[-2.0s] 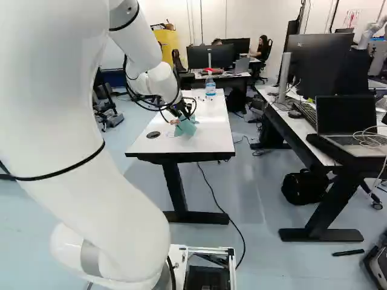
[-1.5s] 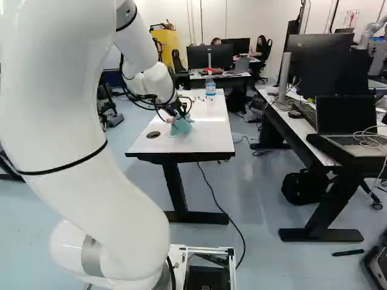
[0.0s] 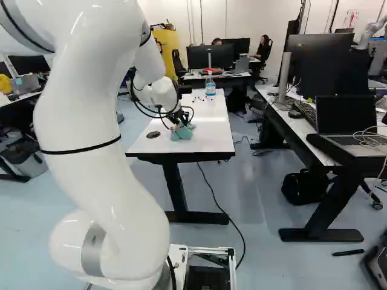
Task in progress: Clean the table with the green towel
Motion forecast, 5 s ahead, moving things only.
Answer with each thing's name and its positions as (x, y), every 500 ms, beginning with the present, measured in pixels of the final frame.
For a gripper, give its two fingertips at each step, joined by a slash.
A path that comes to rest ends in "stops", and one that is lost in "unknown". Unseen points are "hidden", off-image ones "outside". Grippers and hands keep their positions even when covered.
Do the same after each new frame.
green towel: (182, 132) (181, 133) (181, 134) (181, 134) (177, 134) (172, 134) (168, 134) (172, 135) (175, 135) (178, 135) (178, 131)
robot's right gripper: (184, 127)/(188, 127) (184, 128)/(188, 128) (184, 131)/(187, 131) (184, 132)/(187, 132) (184, 132)/(187, 132) (178, 130)/(181, 130) (170, 131)/(174, 131) (170, 135)/(174, 135) (177, 136)/(181, 135) (182, 132)/(185, 132) (180, 128)/(184, 128)

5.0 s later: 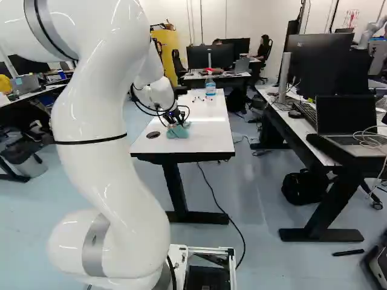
green towel: (178, 131) (171, 132) (167, 136) (169, 139) (176, 138) (178, 135) (181, 132) (184, 130) (182, 130) stops
robot's right gripper: (180, 128)/(184, 128) (173, 128)/(176, 128) (170, 132)/(173, 132) (171, 136)/(175, 135) (180, 135)/(183, 135) (184, 131)/(187, 131) (183, 129)/(187, 128) (185, 126)/(189, 126) (184, 126)/(187, 125) (180, 128)/(183, 128) (182, 129)/(185, 129)

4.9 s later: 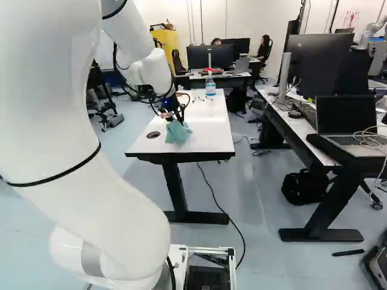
green towel: (178, 132) (186, 130) (190, 129) (185, 126) (183, 126) (181, 127) (178, 130) (176, 133) (176, 134) stops
robot's right gripper: (180, 129)/(184, 129) (189, 127)/(192, 127) (193, 127)/(197, 127) (187, 122)/(191, 122) (182, 121)/(186, 121) (182, 122)/(185, 121) (179, 124)/(182, 124) (178, 128)/(181, 128) (178, 129)/(181, 128) (178, 133)/(181, 133) (178, 134)/(181, 134)

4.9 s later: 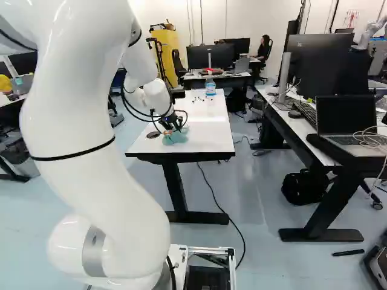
green towel: (175, 137) (175, 137) (171, 135) (164, 137) (165, 140) (173, 138) (179, 135) (177, 133) (171, 134) (166, 137) (167, 140)
robot's right gripper: (178, 134)/(181, 134) (178, 133)/(181, 133) (173, 132)/(176, 131) (166, 133)/(169, 133) (168, 137)/(171, 136) (177, 136)/(180, 135) (183, 132)/(187, 132) (181, 129)/(184, 129) (173, 130)/(176, 129) (168, 134)/(171, 133) (168, 137)/(172, 137)

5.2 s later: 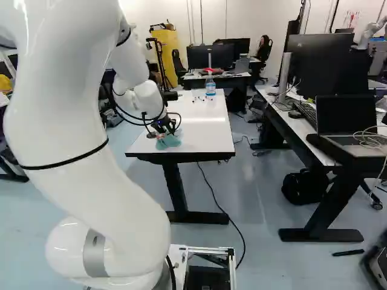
green towel: (168, 141) (174, 137) (175, 135) (174, 135) (173, 135) (172, 135) (175, 135) (185, 134) (194, 134) (204, 133) (212, 132)
robot's right gripper: (171, 138)/(175, 137) (177, 134)/(181, 134) (178, 131)/(181, 131) (177, 130)/(180, 130) (175, 132)/(179, 132) (174, 132)/(178, 132) (178, 131)/(181, 131) (187, 131)/(191, 131) (197, 131)/(200, 131) (206, 130)/(210, 130) (216, 129)/(220, 129)

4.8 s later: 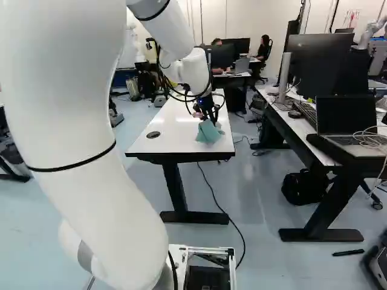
green towel: (209, 132) (216, 132) (217, 141) stops
robot's right gripper: (212, 129)/(216, 129) (220, 129)/(223, 130) (217, 128)/(226, 130) (209, 125)/(234, 129) (208, 125)/(233, 129) (206, 126)/(231, 129) (202, 127)/(226, 130) (195, 128)/(219, 131) (186, 131)/(210, 133) (177, 134)/(202, 135) (171, 136)/(197, 137)

